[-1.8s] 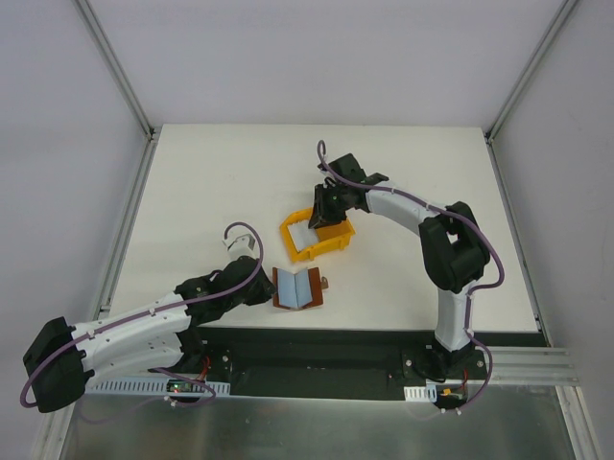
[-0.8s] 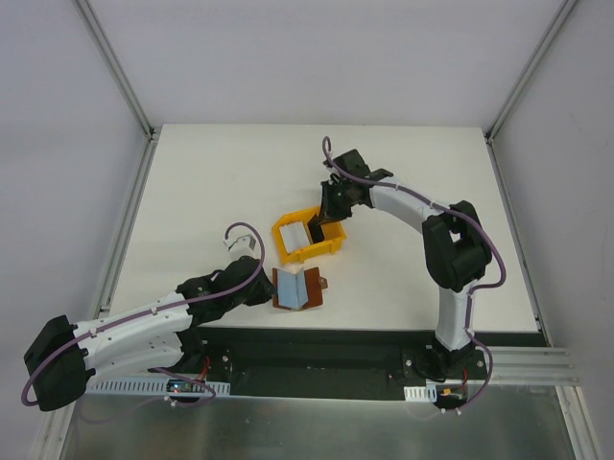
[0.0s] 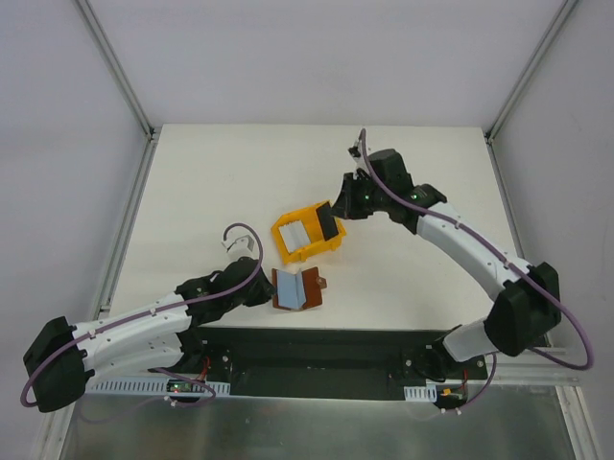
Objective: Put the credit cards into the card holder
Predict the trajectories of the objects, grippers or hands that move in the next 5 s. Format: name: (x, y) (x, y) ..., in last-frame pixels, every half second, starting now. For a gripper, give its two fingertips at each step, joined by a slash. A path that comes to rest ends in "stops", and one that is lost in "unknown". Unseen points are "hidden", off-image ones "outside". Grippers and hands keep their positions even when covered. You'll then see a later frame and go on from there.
black credit card: (327, 221) (318, 252) (308, 282) (304, 292) (302, 290) (300, 292) (299, 294) (296, 294) stops
robot's right gripper: (330, 213)/(330, 213) (303, 268)/(303, 268) (305, 282)/(305, 282) (308, 282)/(308, 282) (307, 281)/(307, 281) (307, 285)/(307, 285) (303, 287)/(303, 287) (299, 288)/(306, 289) (293, 291)/(298, 291) (295, 292)/(301, 293) (315, 293)/(316, 293)

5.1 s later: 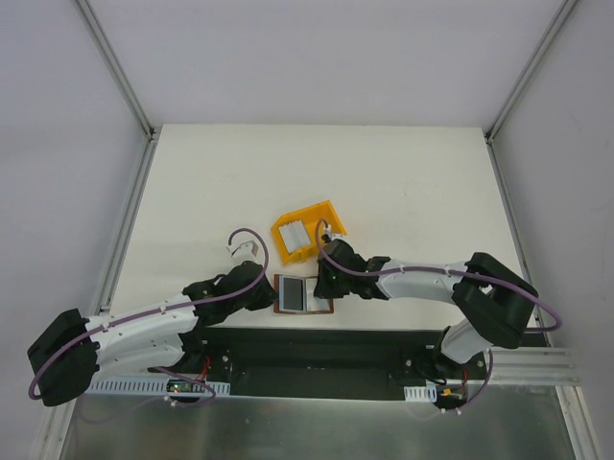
black credit card: (293, 294) (293, 294) (293, 294) (294, 294) (294, 294) (298, 293) (304, 294) (310, 294) stops
robot's right gripper: (315, 293)/(316, 293) (307, 292)/(315, 291) (285, 293)/(301, 290) (285, 297)/(299, 294) (284, 298)/(298, 294) (289, 297)/(300, 293) (298, 293)/(308, 290) (305, 290)/(313, 287) (322, 294)/(330, 292) (318, 282)/(331, 279) (304, 238)/(324, 235)

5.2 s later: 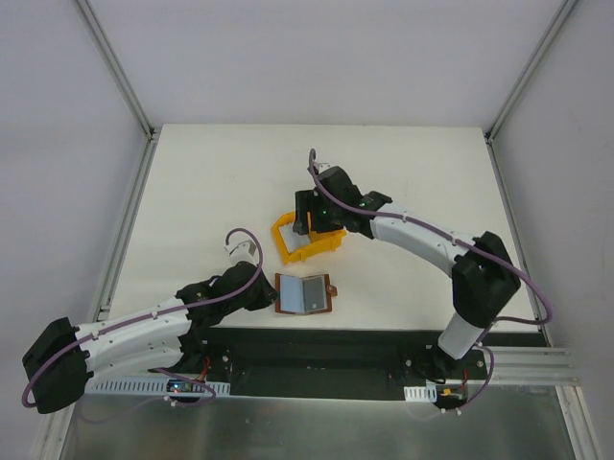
black credit card: hidden hidden hidden hidden (304, 237) (307, 255) (310, 274) (308, 285) (306, 289) (304, 293) (302, 296)
robot's right gripper: (296, 228)/(317, 225) (291, 230)/(313, 228) (290, 234)/(307, 233) (295, 230)/(305, 230) (303, 227)/(303, 226) (313, 213)/(313, 213) (322, 250)/(322, 250) (306, 286)/(306, 286) (309, 290)/(309, 290) (306, 291)/(306, 291) (309, 296)/(309, 296)

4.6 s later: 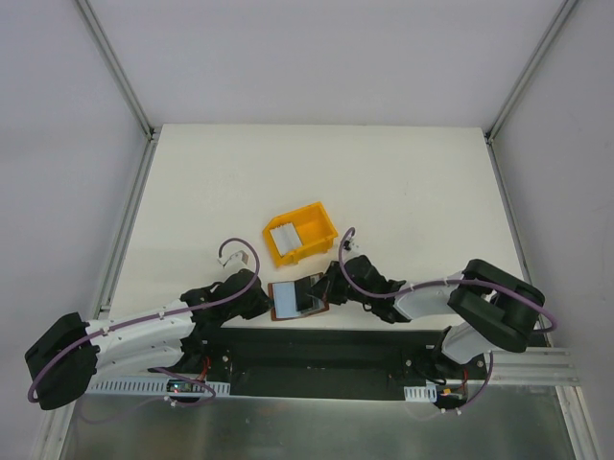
yellow plastic bin: (300, 234) (300, 234) (300, 234) (300, 234) (300, 234) (300, 234) (300, 234) (300, 234) (300, 234) (303, 233) (316, 227)
stack of white-edged cards: (285, 239) (285, 239) (285, 239) (285, 239) (285, 239) (285, 239) (285, 239) (285, 239) (285, 239) (289, 237) (301, 231)
black credit card: (304, 294) (301, 296) (299, 298) (297, 298) (291, 299) stops
robot's right gripper: (307, 292)/(307, 292) (309, 296)/(309, 296) (302, 296)/(302, 296) (301, 294)/(306, 295) (294, 297)/(301, 297) (292, 299)/(297, 299) (292, 277)/(307, 274) (319, 241)/(341, 238) (322, 220)/(339, 218) (330, 220)/(334, 219) (345, 217)/(351, 215)

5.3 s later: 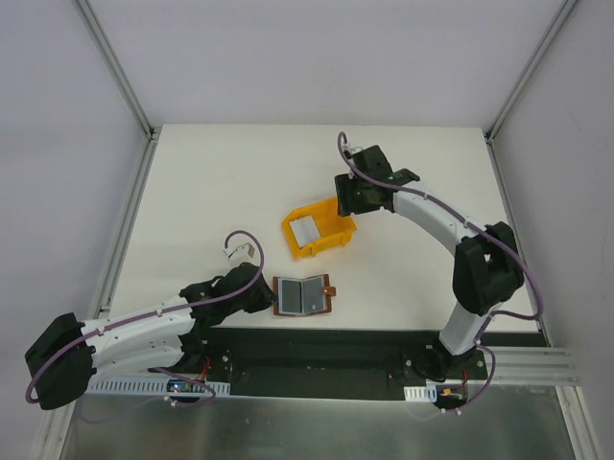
robot's right gripper: (340, 212)/(356, 209) (311, 265)/(325, 263) (288, 298)/(302, 296) (284, 296)/(299, 294) (288, 295)/(300, 293) (288, 292)/(298, 289) (286, 295)/(297, 292) stops

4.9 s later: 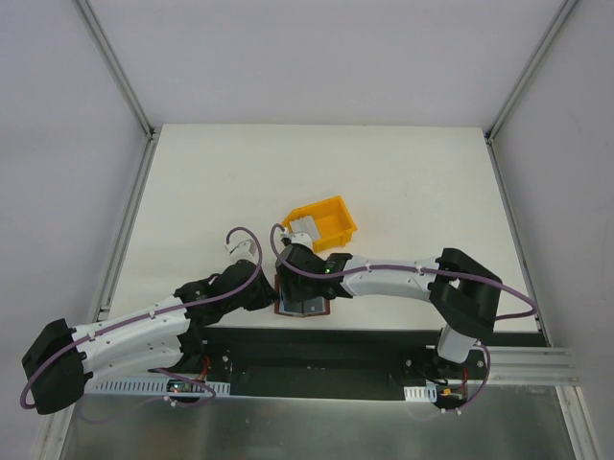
black credit card: (293, 294) (293, 294) (293, 293) (294, 293) (294, 293) (294, 293) (293, 294) (292, 294) (295, 293) (300, 292) (308, 292)
robot's right gripper: (284, 297)/(300, 292) (286, 296)/(299, 293) (291, 293)/(304, 290) (283, 293)/(299, 289) (289, 291)/(303, 288) (287, 294)/(301, 291) (285, 295)/(301, 291) (283, 295)/(301, 291) (283, 295)/(298, 291) (293, 292)/(305, 288) (301, 287)/(311, 284)

